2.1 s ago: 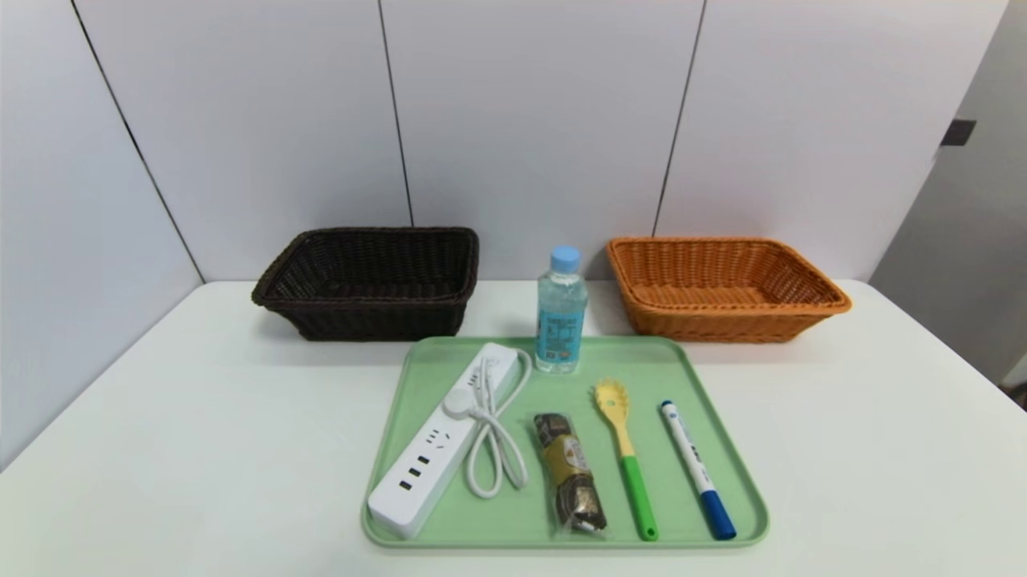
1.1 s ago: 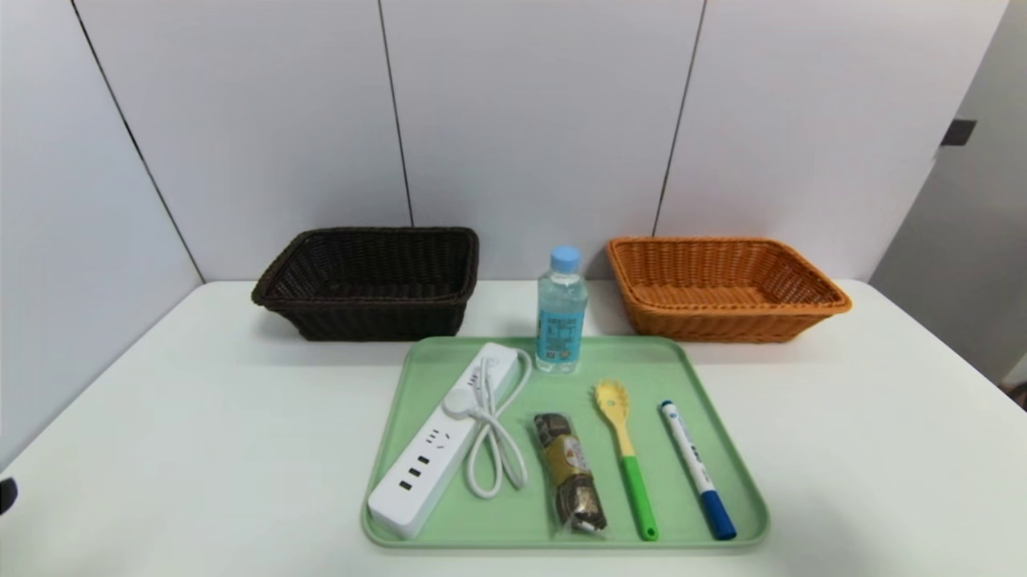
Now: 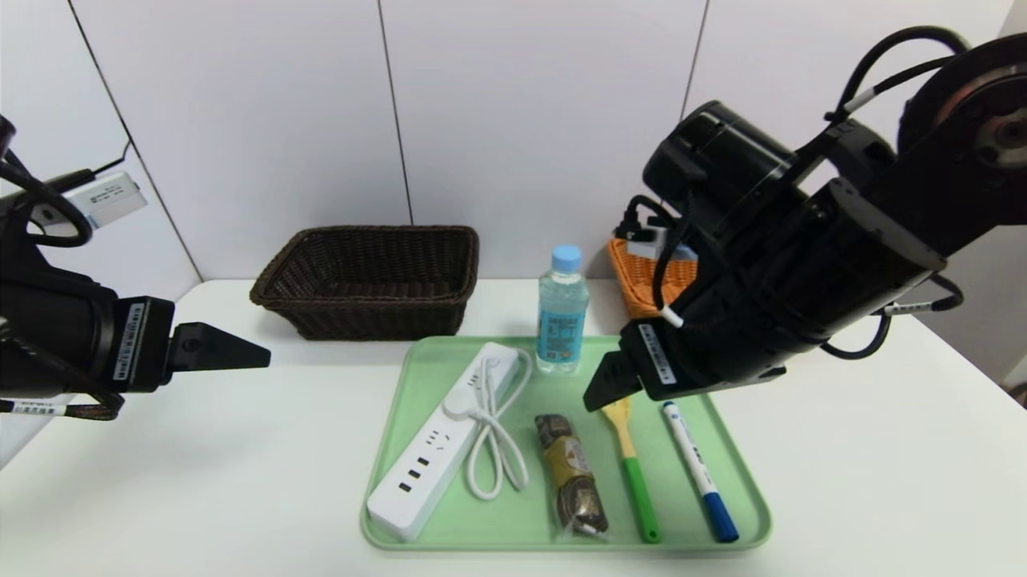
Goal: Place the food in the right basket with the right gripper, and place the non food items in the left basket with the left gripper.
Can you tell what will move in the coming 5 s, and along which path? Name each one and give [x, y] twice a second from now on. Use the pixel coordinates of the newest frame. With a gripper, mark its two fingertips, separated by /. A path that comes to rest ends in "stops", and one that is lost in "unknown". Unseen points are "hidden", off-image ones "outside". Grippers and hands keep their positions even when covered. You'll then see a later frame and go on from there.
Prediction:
wrapped brown snack: [568, 473] [568, 473] [568, 473] [568, 473] [568, 473] [570, 473] [573, 449] [575, 413] [577, 377] [666, 231] [708, 218]
robot's left gripper: [169, 359]/[261, 352] [190, 348]/[288, 345] [193, 352]/[290, 350] [186, 354]/[285, 352] [179, 356]/[279, 353] [178, 356]/[278, 353] [181, 353]/[281, 350] [183, 352]/[282, 349] [185, 340]/[284, 336] [190, 342]/[288, 339] [203, 338]/[298, 334]
robot's right gripper: [602, 402]/[691, 383] [557, 454]/[649, 429] [538, 466]/[628, 446] [539, 471]/[629, 449] [533, 477]/[623, 455] [536, 480]/[622, 459] [573, 472]/[594, 467] [586, 461]/[589, 460] [583, 392]/[586, 392] [667, 211]/[670, 212] [721, 224]/[723, 225]

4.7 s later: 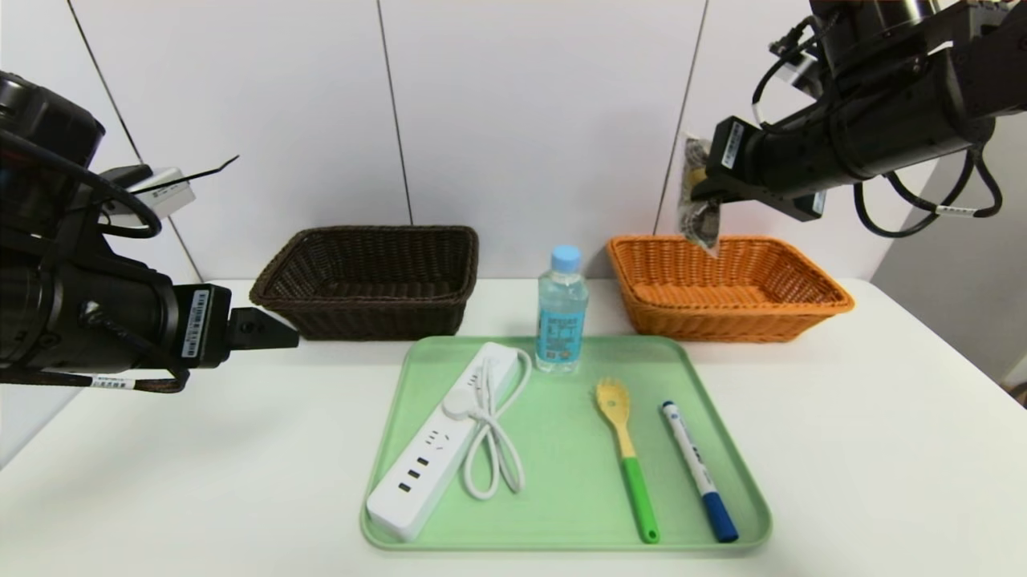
wrapped brown snack: [700, 194] [711, 231] [721, 288] [719, 289] [717, 290] hidden hidden [717, 290] stops
robot's right gripper: [703, 199]/[706, 200] [714, 233]/[716, 234] [691, 252]/[721, 266] [700, 193]/[751, 218] [687, 201]/[766, 227] [645, 356]/[735, 348] [561, 364]/[643, 336] [534, 370]/[610, 343] [529, 358]/[603, 334] [528, 332]/[601, 314] [530, 330]/[601, 313]

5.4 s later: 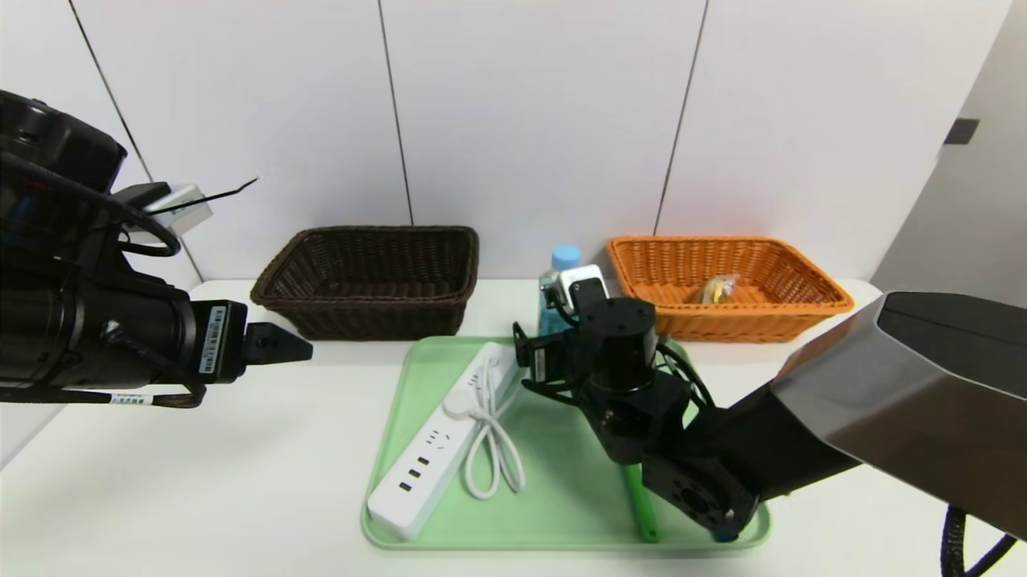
water bottle with blue cap: [560, 314] [561, 312] [563, 306] [569, 271] [606, 232] [690, 186] [730, 179] [708, 217] [692, 234] [680, 245] [674, 248]
robot's left gripper: [210, 352]/[305, 349] [205, 356]/[301, 354] [203, 357]/[300, 356] [202, 365]/[298, 365] [204, 369]/[301, 370] [208, 368]/[304, 369] [211, 367]/[307, 369] [216, 368]/[311, 369] [225, 367]/[319, 368] [230, 371]/[323, 373] [235, 372]/[327, 374]
robot's right gripper: [526, 325]/[595, 309] [534, 305]/[601, 293] [548, 304]/[582, 298] [544, 285]/[577, 280] [584, 209]/[622, 205] [702, 143]/[741, 142] [707, 188]/[741, 188] [689, 216]/[721, 216] [671, 235]/[702, 234] [660, 244]/[689, 243] [650, 248]/[694, 247]

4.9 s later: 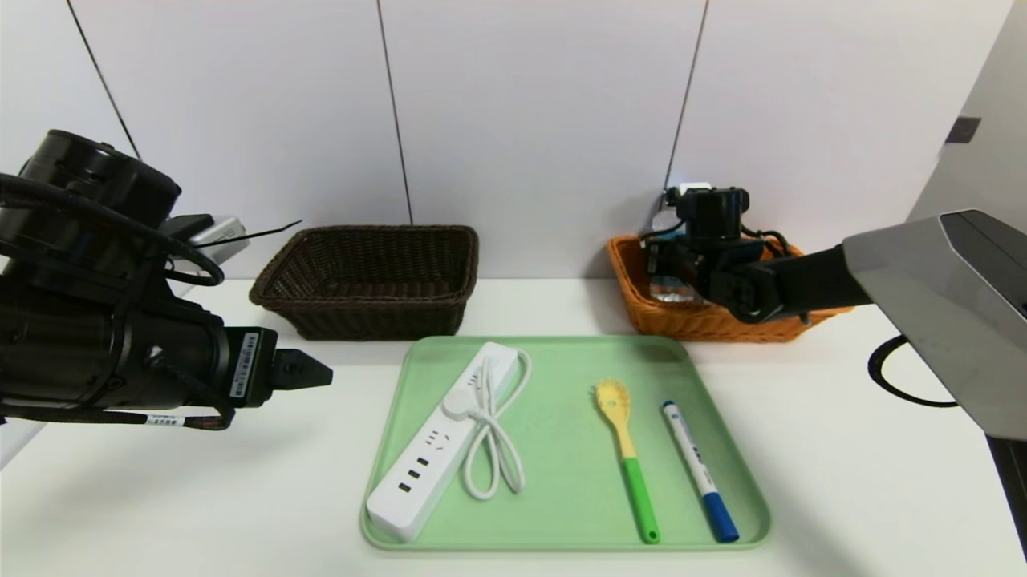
robot's left gripper: [234, 373]/[326, 375] [235, 373]/[327, 375] [238, 369]/[330, 371] [258, 365]/[350, 369] [249, 369]/[342, 371] [240, 369]/[335, 371] [240, 365]/[334, 367] stops
robot's right gripper: [652, 248]/[693, 247] [654, 235]/[708, 232] [688, 186]/[758, 182] [728, 232]/[815, 233] [708, 360]/[806, 363] [674, 407]/[769, 403] [666, 436]/[758, 430] [658, 447]/[749, 440] [652, 445]/[742, 441] [646, 438]/[734, 434] [647, 434]/[735, 432]

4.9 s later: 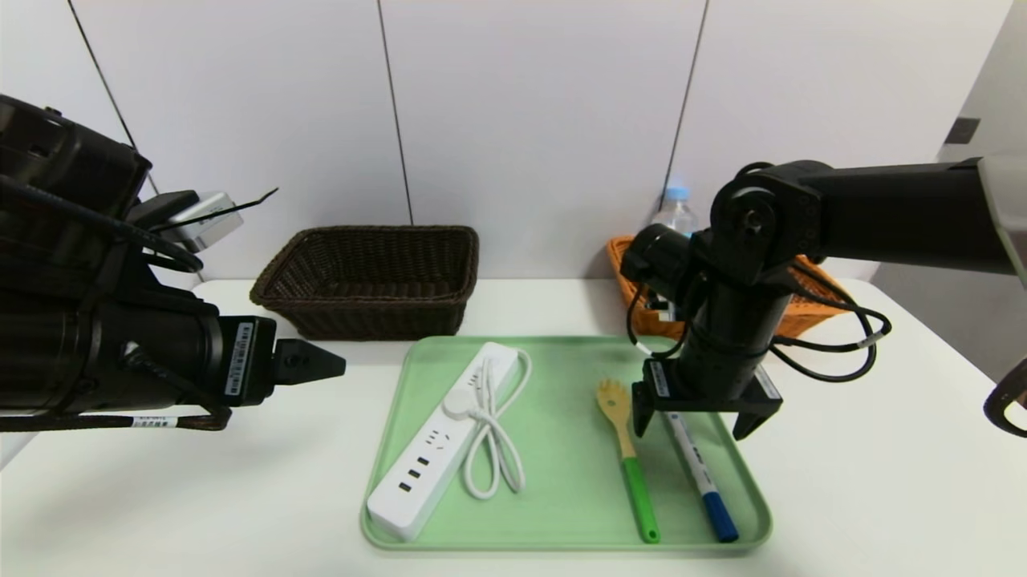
robot's right gripper: [647, 435]/[735, 432] [643, 436]/[732, 434] [644, 437]/[732, 435] [643, 439]/[731, 437] [643, 441]/[730, 439] [644, 441]/[731, 440] [644, 443]/[730, 441] [645, 443]/[732, 441] [646, 444]/[733, 442] [662, 444]/[721, 443] [686, 443]/[694, 443]

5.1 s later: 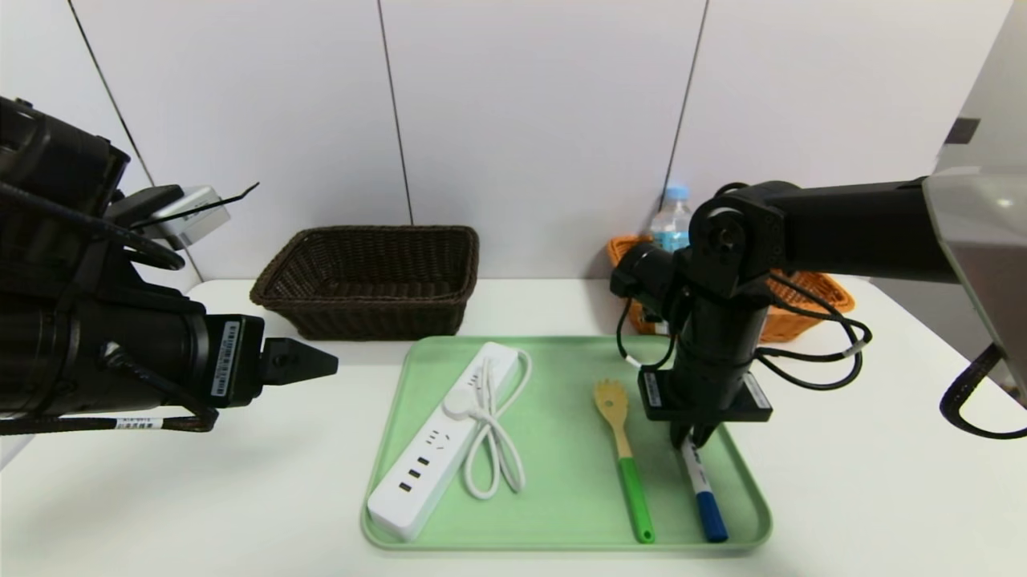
blue and white marker: [695, 470] [680, 415] [595, 297] [534, 229] [481, 201] [449, 207] [446, 230] [440, 271] [434, 288] stops
robot's left gripper: [236, 360]/[331, 362] [234, 360]/[330, 361] [217, 376]/[316, 380] [204, 401]/[305, 408] [194, 411]/[296, 418] [196, 412]/[298, 419] [204, 410]/[305, 416] [203, 410]/[304, 416] [202, 409]/[303, 416] [206, 399]/[306, 406] [285, 345]/[381, 356]
robot's right gripper: [686, 443]/[694, 443] [673, 394]/[681, 394] [596, 278]/[604, 278] [533, 198]/[541, 200] [485, 176]/[492, 177] [447, 187]/[454, 186] [444, 219]/[450, 218] [444, 237]/[450, 236] [428, 245]/[466, 237] [435, 184]/[497, 169] [524, 156]/[594, 153]

